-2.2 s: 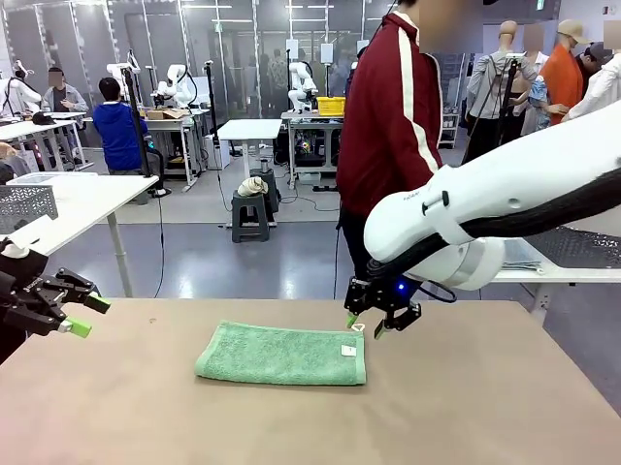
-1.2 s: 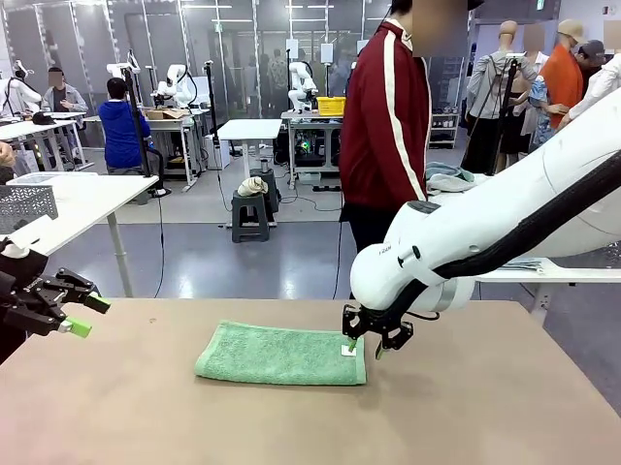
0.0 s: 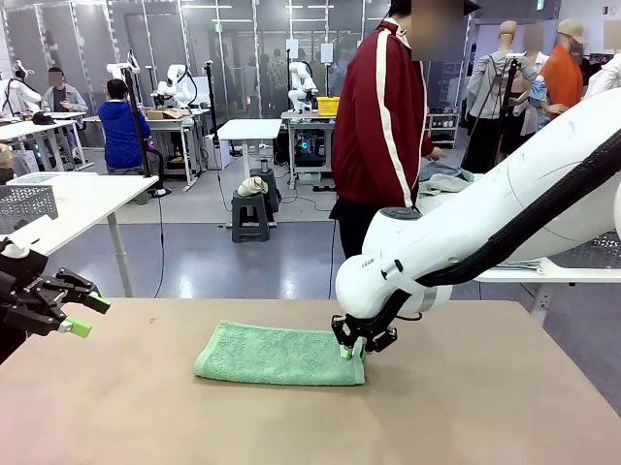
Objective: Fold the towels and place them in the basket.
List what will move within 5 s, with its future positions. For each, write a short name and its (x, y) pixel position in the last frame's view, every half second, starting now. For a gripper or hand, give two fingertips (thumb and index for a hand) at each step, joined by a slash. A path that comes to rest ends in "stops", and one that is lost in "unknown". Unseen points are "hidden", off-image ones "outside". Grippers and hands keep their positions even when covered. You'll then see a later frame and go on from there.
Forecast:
green towel with tag: (283, 356) (284, 356) (296, 355) (312, 356) (302, 355) (291, 354) (283, 354) (276, 354) stops
plain green towel: (448, 174) (449, 172) (463, 147) (477, 133) hidden hidden hidden hidden hidden hidden hidden
hand on the right: (438, 159)/(445, 156) (442, 166)/(450, 165) (451, 138)/(460, 136) (459, 125)/(468, 121) outside outside outside outside outside outside outside
robot's right gripper: (355, 360)/(352, 359) (355, 360)/(352, 359) (369, 349)/(366, 348) (383, 340)/(380, 340) (358, 319)/(355, 319) (296, 312)/(293, 312) (267, 321)/(264, 321) (262, 333)/(255, 333) (253, 337)/(238, 337) (280, 314)/(266, 313) (331, 309)/(317, 306)

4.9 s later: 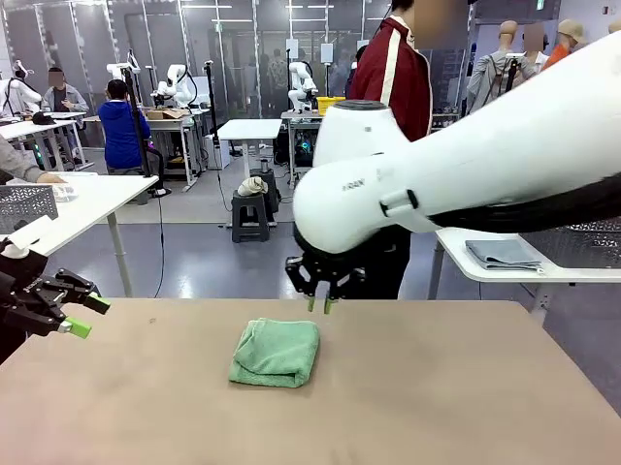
green towel with tag: (276, 354) (276, 354) (276, 354) (276, 354) (276, 354) (276, 354) (276, 354) (276, 354) (276, 354) (290, 350) (349, 343)
robot's right gripper: (324, 309)/(310, 306) (335, 308)/(321, 305) (334, 308)/(320, 306) (334, 308)/(320, 306) (333, 312)/(316, 307) (329, 339)/(308, 331) (318, 352)/(298, 342) (318, 357)/(299, 348) (307, 353)/(305, 352) (307, 350)/(305, 349) (378, 330)/(376, 329)

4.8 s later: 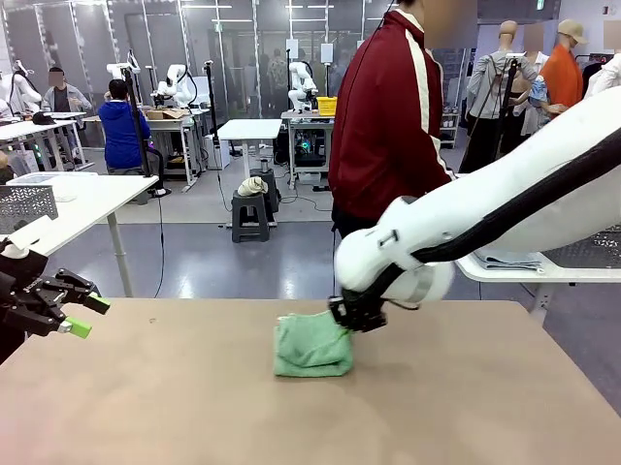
green towel with tag: (312, 345) (404, 341) (418, 343) (427, 344) (450, 340) (475, 335) (481, 334) stops
white towel: hidden (448, 185) (448, 185) (448, 185) (448, 185) (448, 185) (448, 185) (448, 185) (448, 185) (448, 186) (428, 196)
hand on the left: outside outside outside outside (433, 254)/(427, 263) (416, 251)/(409, 259) (408, 258)/(399, 264) (402, 267)/(392, 273) (395, 271)/(383, 276) (404, 240)/(394, 246) (410, 193)/(405, 202)
hand on the right: outside outside outside outside outside outside outside outside outside (423, 183)/(433, 179) (414, 169)/(422, 165)
robot's right gripper: (340, 338)/(338, 338) (434, 326)/(432, 325) (445, 326)/(443, 326) (445, 327)/(443, 326) (483, 334)/(481, 333) (508, 332)/(506, 331) (515, 328)/(509, 325) (528, 330)/(501, 319) (549, 304)/(514, 291) outside/(569, 212) outside/(578, 207)

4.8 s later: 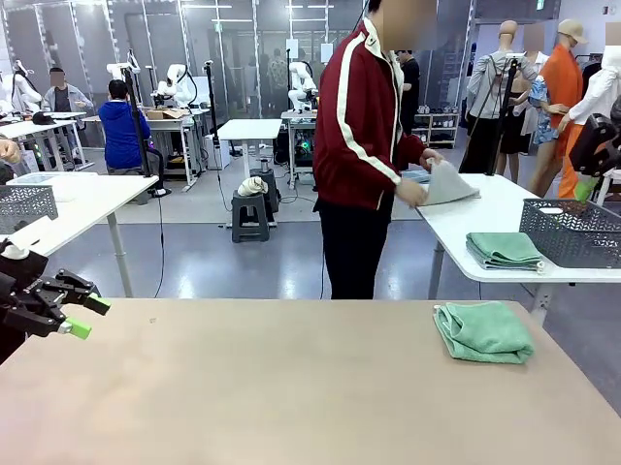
white towel: (447, 187) (399, 210) (351, 233) (301, 245) (294, 268) (295, 270) (294, 287) (293, 381) (293, 392) stops
hand on the left: (426, 196)/(420, 204) (387, 189)/(382, 199) (347, 182)/(343, 194) (284, 215)/(281, 225) (252, 238)/(253, 246) (233, 225)/(236, 233) (214, 223)/(216, 234) (213, 290)/(212, 303) (231, 323)/(228, 333) (245, 304)/(240, 315) (240, 292)/(233, 302)
hand on the right: (430, 168)/(440, 162) (391, 171)/(395, 171) (352, 175)/(351, 180) (320, 188)/(318, 196) (328, 222)/(325, 230) (351, 228)/(348, 236) (370, 226)/(368, 237) (369, 288)/(370, 300) (359, 325)/(365, 339) (364, 298)/(376, 315) (367, 262)/(376, 271)
robot's right gripper: outside/(577, 199) outside/(584, 217) outside/(582, 213) stops

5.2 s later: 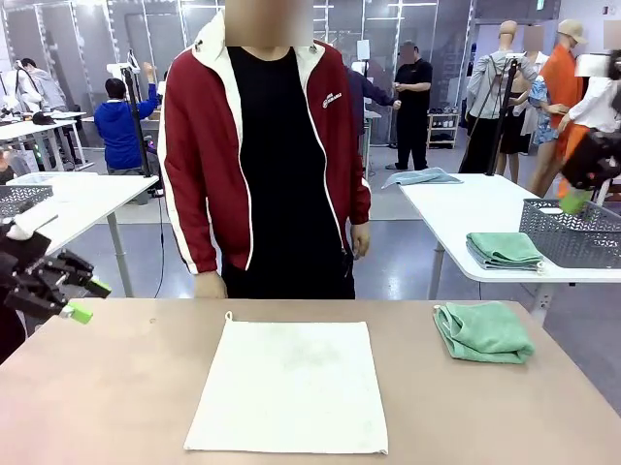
blue-gray towel: (423, 177) (423, 177) hidden hidden hidden hidden (431, 191) (428, 188) (427, 188) (428, 192) (445, 187)
hand on the left: (226, 299)/(218, 309) (281, 298)/(274, 308) (312, 276)/(304, 284) (359, 249)/(351, 256) (374, 253)/(367, 261) outside (455, 182)/(454, 191) (450, 168)/(448, 178) (453, 165)/(449, 176) (452, 179)/(445, 188) (481, 168)/(475, 179)
hand on the right: (354, 252)/(358, 259) (352, 231)/(356, 239) (364, 202)/(371, 206) outside outside outside (441, 158)/(448, 156) (441, 152)/(449, 151) outside outside (463, 143)/(471, 142)
robot's left gripper: (90, 321)/(108, 297) (123, 304)/(139, 280) (158, 337)/(172, 312) (165, 342)/(178, 316) (167, 344)/(183, 315) (189, 375)/(205, 337) (203, 419)/(216, 376) (194, 453)/(210, 406) outside/(212, 418) stops
robot's right gripper: (619, 211)/(564, 210) (481, 233)/(451, 256) (415, 290)/(409, 322) (410, 297)/(412, 331) (402, 308)/(407, 341) (378, 353)/(384, 390) (369, 381)/(372, 423) (372, 399)/(374, 443) (376, 431)/outside stops

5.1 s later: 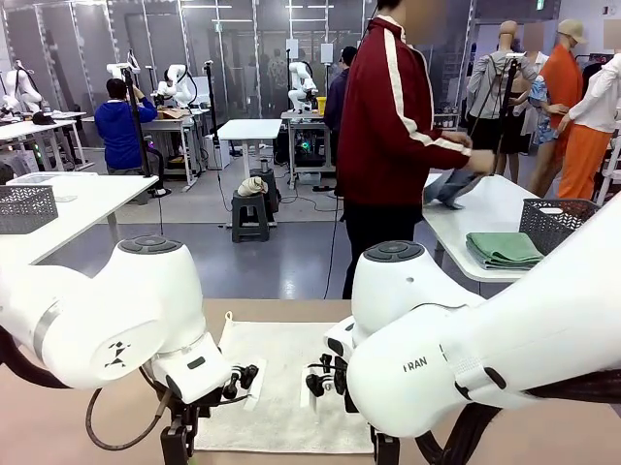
white towel: (291, 387) (291, 387) (291, 387) (291, 387) (291, 387) (291, 387) (291, 387) (290, 384) (290, 374) (288, 364) (286, 361)
blue-gray towel: (450, 184) (514, 143) (474, 208) (461, 209) (460, 209) (463, 207) (464, 207) (465, 209) (465, 205) (464, 201) hidden
hand on the left: (492, 160)/(487, 171) (523, 123)/(522, 135) (465, 204)/(458, 214) (437, 212)/(429, 220) (465, 199)/(460, 209) (488, 201)/(482, 211) (497, 209)/(490, 219) (492, 210)/(485, 219) outside outside outside
hand on the right: (463, 143)/(471, 142) (483, 108)/(491, 106) outside outside outside outside outside outside outside (436, 182)/(452, 181) outside
robot's left gripper: outside/(207, 420) outside/(201, 419) outside/(202, 416) outside/(202, 419) (191, 462)/(200, 430) (196, 447)/(198, 441) (196, 444)/(197, 440) (196, 440)/(197, 437) (191, 400)/(192, 397) (190, 381)/(191, 378) (190, 381)/(191, 378)
robot's right gripper: (373, 430)/outside (371, 429)/outside (375, 432)/outside (375, 433)/outside (373, 443)/outside (373, 449)/(373, 459) (373, 451)/(374, 453) (373, 446)/(373, 448) (373, 408)/(373, 410) (366, 383)/(367, 385) (367, 383)/(367, 384)

